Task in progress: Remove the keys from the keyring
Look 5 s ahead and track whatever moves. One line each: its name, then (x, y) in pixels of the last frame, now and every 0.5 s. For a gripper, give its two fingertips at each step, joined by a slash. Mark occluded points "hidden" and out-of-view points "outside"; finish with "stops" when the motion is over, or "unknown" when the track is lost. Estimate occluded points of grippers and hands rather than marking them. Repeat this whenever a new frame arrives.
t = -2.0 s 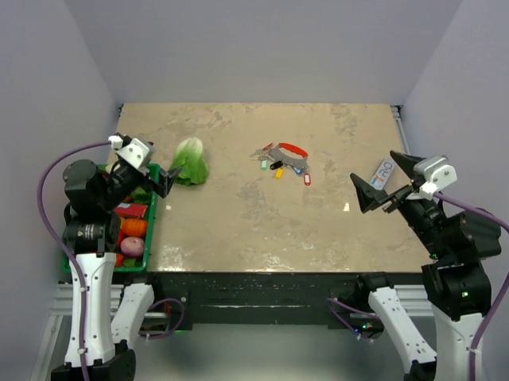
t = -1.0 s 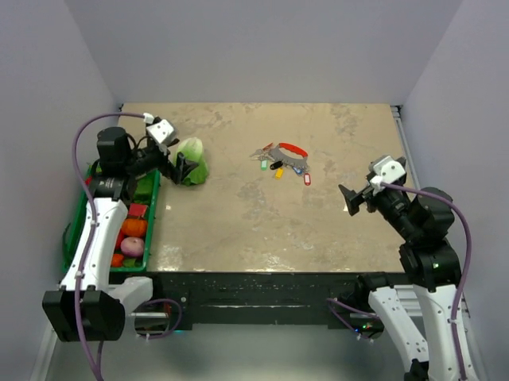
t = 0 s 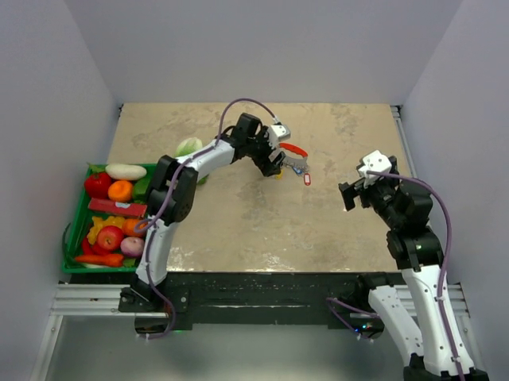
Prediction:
robot's left gripper: (269, 154)/(280, 172) (281, 150)/(290, 167) (287, 154)/(293, 164) (287, 158)/(291, 165) (295, 166)/(299, 172) (298, 164)/(303, 173) (295, 155)/(301, 163) (295, 156)/(300, 164) (297, 159)/(303, 166) stops

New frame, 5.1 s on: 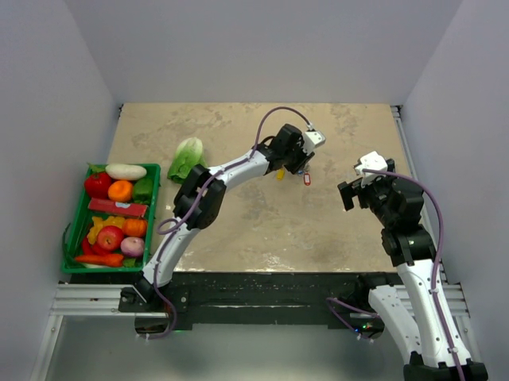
red-handled keyring with tagged keys: (285, 159) (285, 159) (289, 160) (293, 165) (288, 180) (280, 189) (274, 190) stops
robot's left gripper: (299, 162)/(303, 167) (298, 167)/(301, 172) (300, 168)/(302, 171) (301, 167)/(301, 167) (288, 166)/(288, 166) (277, 170)/(277, 170) stops
robot's right gripper: (342, 185)/(371, 170) (342, 185)/(371, 170) (342, 185)/(371, 170) (341, 186)/(370, 170) (325, 189)/(346, 166) (307, 176)/(321, 154) (286, 166)/(298, 148) (280, 175)/(289, 157) (279, 182)/(287, 162) (280, 164)/(289, 145) (280, 168)/(288, 151)

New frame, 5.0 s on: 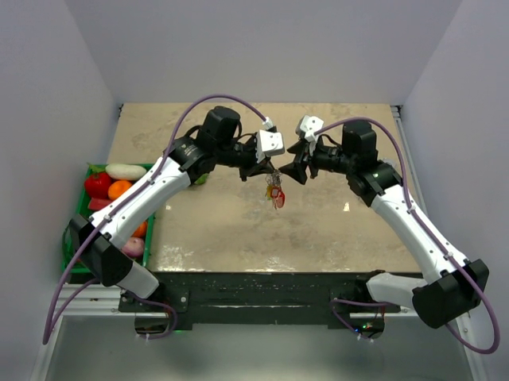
red-handled keyring with tagged keys: (275, 190) (274, 187) (274, 185) (276, 184) (280, 183) (282, 186) (284, 192) (287, 202) (290, 205) stops
robot's left gripper: (274, 170)/(274, 170) (274, 172)/(274, 172) (275, 171)/(275, 171) (273, 158)/(276, 176) (266, 148)/(272, 173) (269, 150)/(273, 170) (279, 158)/(279, 171) (279, 170)/(278, 180) (279, 180)/(278, 188) (287, 188)/(286, 192) (289, 189)/(288, 193)
robot's right gripper: (279, 168)/(287, 151) (278, 168)/(282, 158) (278, 169)/(278, 169) (281, 167)/(281, 167) (283, 164)/(283, 164) (287, 163)/(287, 163) (288, 172)/(288, 172) (291, 183)/(291, 183) (293, 187)/(293, 187) stops

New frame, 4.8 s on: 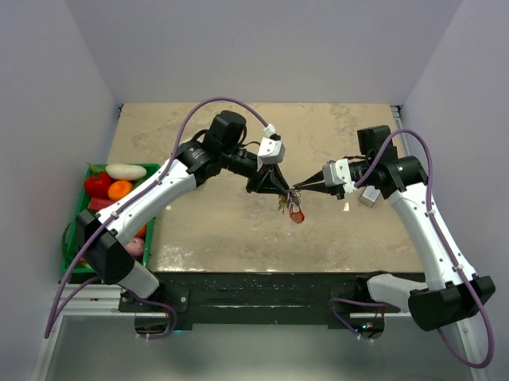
robot's left gripper: (289, 189)/(288, 193) (289, 188)/(288, 193) (290, 187)/(289, 193) (290, 187)/(289, 193) (290, 190)/(290, 190) (290, 189)/(290, 189) (290, 185)/(290, 185) (290, 182)/(290, 182) (289, 180)/(289, 180) (287, 178)/(287, 178) (288, 173)/(288, 173)
robot's right gripper: (294, 186)/(294, 186) (295, 188)/(295, 188) (295, 188)/(295, 188) (295, 186)/(295, 186) (295, 186)/(295, 186) (296, 186)/(296, 186) (296, 184)/(296, 184) (294, 179)/(294, 179) (294, 174)/(294, 174) (295, 177)/(295, 177) (295, 180)/(295, 180)

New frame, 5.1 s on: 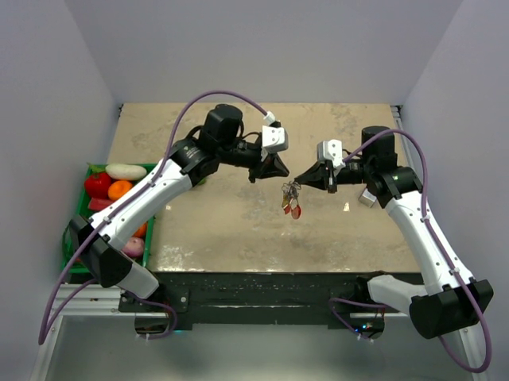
robot's left gripper: (289, 173)/(289, 173) (285, 182)/(286, 188) (289, 185)/(289, 192) (292, 183)/(292, 190) (292, 187)/(292, 189) (291, 186)/(291, 190) (292, 186)/(292, 189) (292, 188)/(291, 191) (292, 189)/(292, 189) (290, 186)/(290, 186) (289, 173)/(289, 173)

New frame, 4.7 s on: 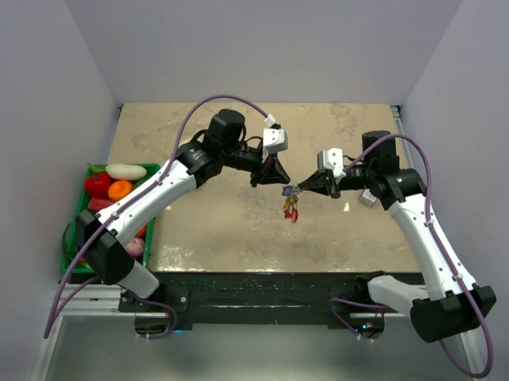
robot's left gripper: (289, 180)/(289, 180) (289, 174)/(289, 174) (281, 182)/(283, 199) (287, 174)/(292, 196) (289, 172)/(295, 194) (291, 174)/(295, 196) (292, 169)/(297, 191) (294, 171)/(298, 193) (296, 174)/(299, 196) (294, 175)/(298, 190) (296, 179)/(298, 193)

